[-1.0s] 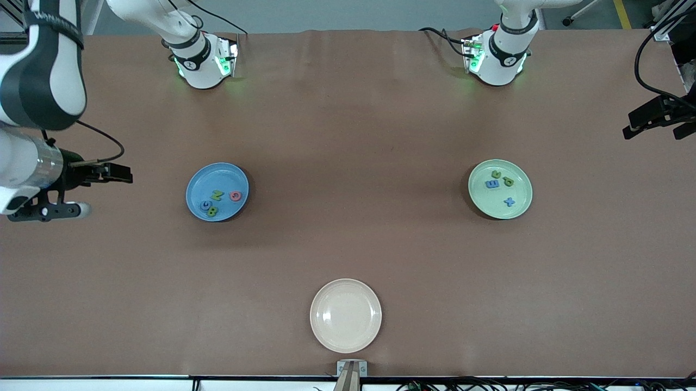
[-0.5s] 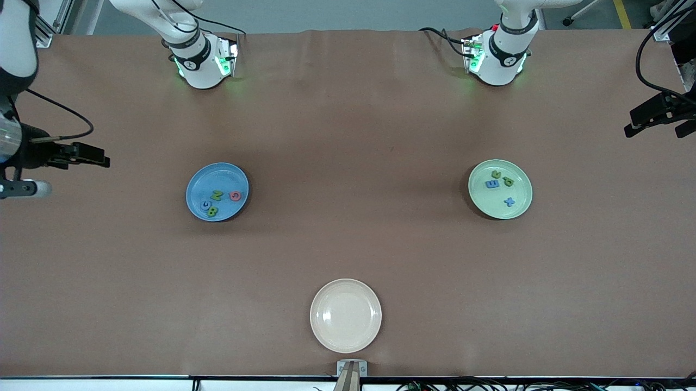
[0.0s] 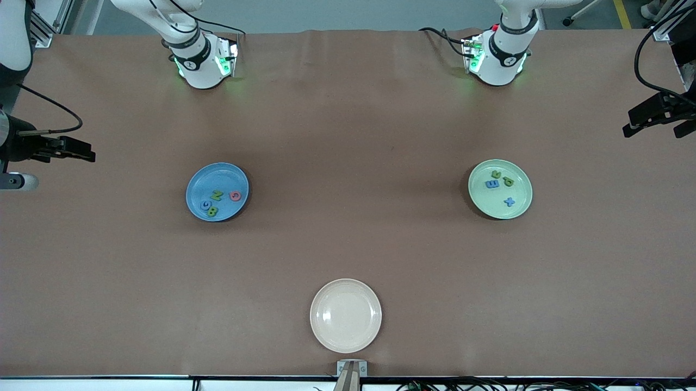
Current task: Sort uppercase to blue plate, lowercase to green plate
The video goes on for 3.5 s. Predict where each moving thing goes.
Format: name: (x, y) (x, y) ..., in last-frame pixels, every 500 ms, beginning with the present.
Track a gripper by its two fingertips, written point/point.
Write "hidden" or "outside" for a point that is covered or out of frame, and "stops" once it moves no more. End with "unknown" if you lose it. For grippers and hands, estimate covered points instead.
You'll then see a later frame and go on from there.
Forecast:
robot's right gripper: (53, 159)/(94, 158) (38, 159)/(82, 159) (24, 153)/(70, 153) (23, 134)/(69, 135) (14, 128)/(62, 128) (19, 121)/(66, 121) stops

